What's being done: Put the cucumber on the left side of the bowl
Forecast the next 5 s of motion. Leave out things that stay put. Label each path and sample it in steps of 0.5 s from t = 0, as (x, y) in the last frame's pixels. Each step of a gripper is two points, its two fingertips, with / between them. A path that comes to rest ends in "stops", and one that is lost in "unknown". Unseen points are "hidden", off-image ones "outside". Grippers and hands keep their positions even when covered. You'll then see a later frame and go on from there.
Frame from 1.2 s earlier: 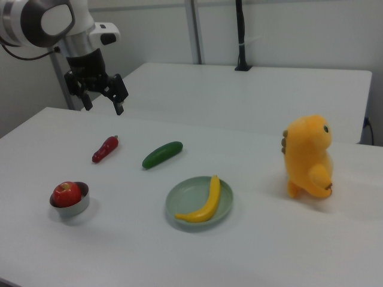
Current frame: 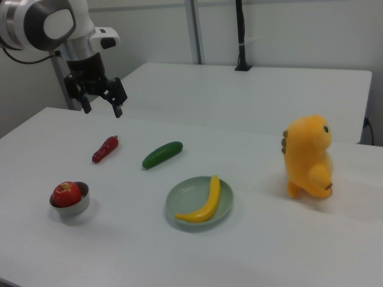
green cucumber: (162, 154) (162, 154) (162, 154) (163, 155) (164, 156) (163, 153) (154, 136) (134, 134) (97, 150) (60, 167) (38, 180)
gripper: (119, 115)/(91, 112) (134, 111)/(110, 106) (158, 124)/(139, 116) (168, 141)/(151, 132) (172, 154)/(155, 146) (170, 160)/(161, 156) (168, 146)/(159, 142) (135, 126)/(125, 122) (84, 136)/(74, 133) (49, 166)/(38, 165) (46, 183)/(35, 183)

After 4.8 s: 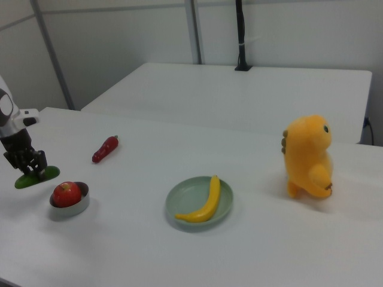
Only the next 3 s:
green cucumber: (37, 177) (40, 183) (44, 190) (49, 193) (50, 194) (47, 194) (44, 194)
gripper: (44, 178)/(32, 177) (50, 184)/(39, 184) (54, 184)/(38, 183) (58, 174)/(38, 172) (63, 142)/(45, 139) (80, 116)/(65, 107) (105, 115)/(86, 103)

